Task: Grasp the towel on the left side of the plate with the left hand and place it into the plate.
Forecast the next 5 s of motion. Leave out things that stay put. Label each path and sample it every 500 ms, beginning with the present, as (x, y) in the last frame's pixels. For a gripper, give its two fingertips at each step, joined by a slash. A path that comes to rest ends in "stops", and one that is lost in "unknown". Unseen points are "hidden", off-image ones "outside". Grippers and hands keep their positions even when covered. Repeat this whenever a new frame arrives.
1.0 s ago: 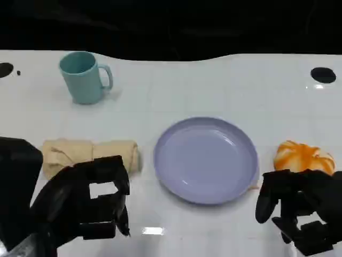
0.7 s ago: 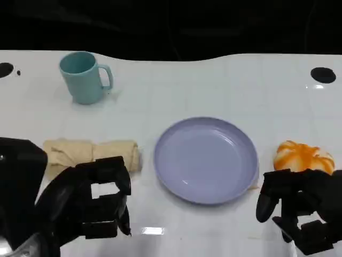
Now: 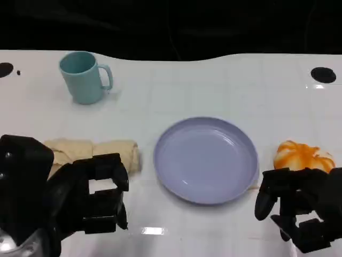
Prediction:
rolled beige towel: (90, 158) (90, 158) (90, 158) (90, 158) (90, 158) (87, 161) (93, 144) (125, 131) (169, 142) (177, 153) (185, 165)
left gripper: (126, 229)/(125, 190) (135, 192)/(150, 162) (114, 191)/(122, 119) (106, 177)/(114, 121) (98, 170)/(105, 135) (92, 172)/(100, 149) (100, 157)/(107, 128) (135, 149)/(141, 114) (177, 158)/(187, 122) (183, 158)/(193, 116) (188, 159)/(199, 111)

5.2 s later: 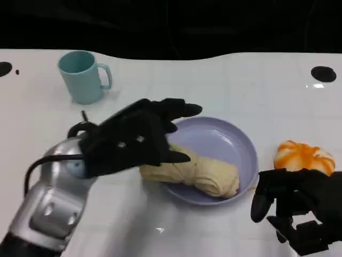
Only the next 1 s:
left gripper: (190, 159)/(202, 109) (164, 187)/(173, 138) (136, 228)/(142, 175)

